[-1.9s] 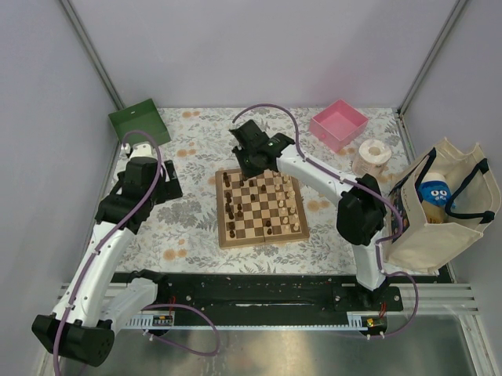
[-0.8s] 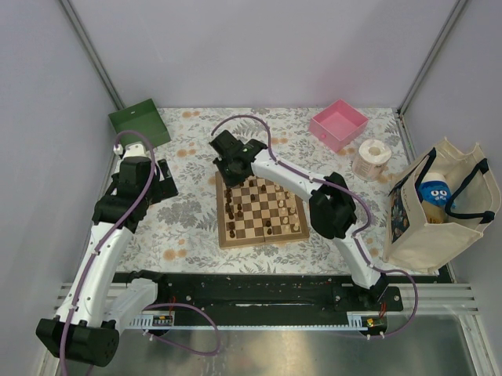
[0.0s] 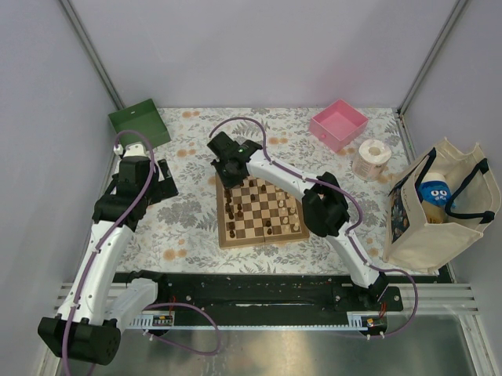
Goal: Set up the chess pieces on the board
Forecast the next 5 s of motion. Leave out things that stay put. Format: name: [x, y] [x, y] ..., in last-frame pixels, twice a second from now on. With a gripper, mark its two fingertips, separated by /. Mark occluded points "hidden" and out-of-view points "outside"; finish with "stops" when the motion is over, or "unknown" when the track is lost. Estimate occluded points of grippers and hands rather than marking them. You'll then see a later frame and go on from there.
robot's right gripper: [227, 188]/[229, 187] [226, 189]/[230, 186] [224, 181]/[232, 177] [242, 177]/[251, 173] [239, 176]/[247, 173] [236, 180]/[244, 177] [236, 181]/[243, 178] [238, 182]/[244, 179] [239, 180]/[241, 179] [235, 176]/[237, 175] [233, 176]/[238, 174]

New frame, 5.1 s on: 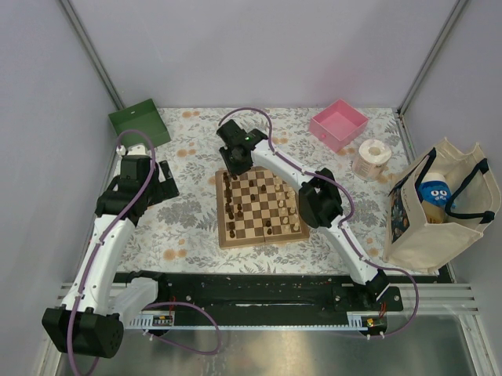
dark chess pawn: [251, 183] [251, 183] [251, 183] [251, 183] [251, 183] [251, 183] [243, 182] [238, 183] stops
robot's right gripper: [233, 176]/[238, 174] [235, 172]/[243, 169] [246, 180]/[254, 177] [246, 179]/[254, 176] [248, 181]/[254, 179] [250, 181]/[253, 180] [239, 176]/[242, 176] [236, 181]/[239, 180] [235, 182]/[239, 180] [233, 181]/[242, 178] [249, 178]/[260, 174]

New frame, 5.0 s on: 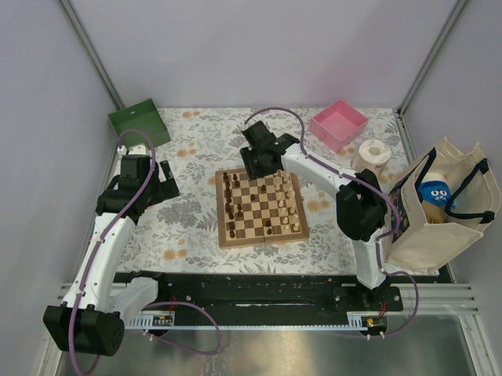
dark chess pawn: [263, 188] [263, 188] [260, 186] [252, 178] [238, 190] stops
robot's right gripper: [251, 178]/[262, 174] [257, 183]/[268, 180] [262, 187]/[266, 185] [254, 178]/[256, 177] [238, 189]/[241, 188] [236, 188]/[238, 188] [236, 189]/[239, 188] [235, 189]/[240, 188] [237, 192]/[245, 189] [248, 194]/[257, 191] [250, 197]/[256, 195]

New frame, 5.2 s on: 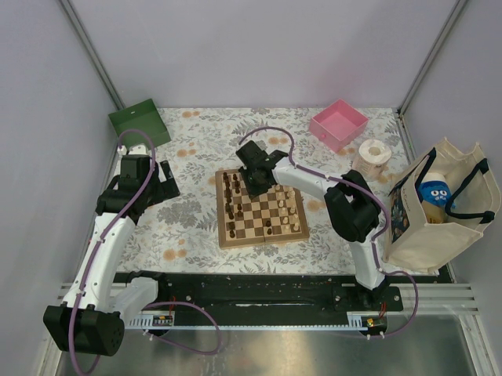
dark chess pawn: [252, 196] [244, 195] [239, 195] stops
robot's right gripper: [251, 196]/[254, 195] [241, 191]/[244, 190] [240, 196]/[242, 195] [238, 197]/[241, 196] [236, 199]/[241, 197] [235, 197]/[243, 194] [257, 202]/[266, 198] [264, 216]/[273, 213] [264, 219]/[273, 216] [266, 222]/[271, 220] [264, 220]/[267, 219]

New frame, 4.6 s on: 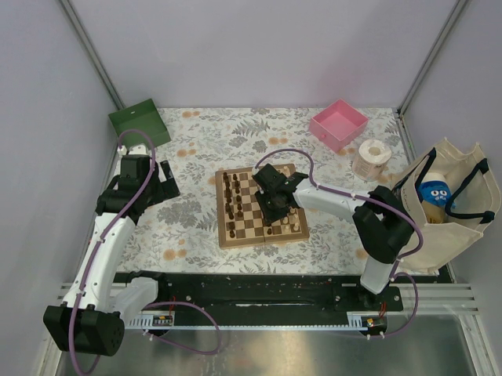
dark chess pawn: [268, 223] [264, 219] [255, 219] [245, 224] stops
robot's right gripper: [266, 222]/[271, 220] [262, 218]/[265, 217] [254, 218]/[257, 217] [243, 223]/[246, 222] stops

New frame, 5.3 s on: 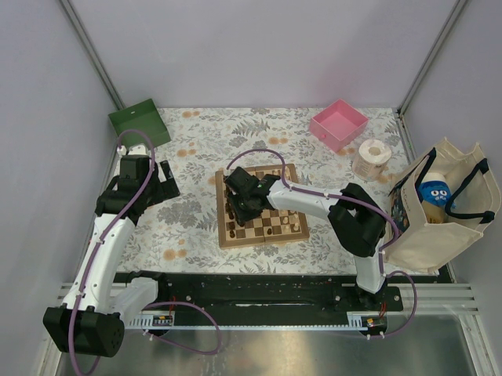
dark chess pawn: [269, 231] [269, 231] [269, 231] [265, 232] [256, 234] [247, 235] [241, 236] stops
robot's right gripper: [238, 222]/[244, 220] [240, 216]/[248, 212] [266, 231]/[275, 227] [269, 232]/[273, 231] [256, 227]/[259, 226] [241, 236]/[243, 235] [240, 236]/[242, 235] [241, 235]/[244, 234] [240, 236]/[244, 234] [241, 235]/[245, 232] [237, 227]/[244, 223]

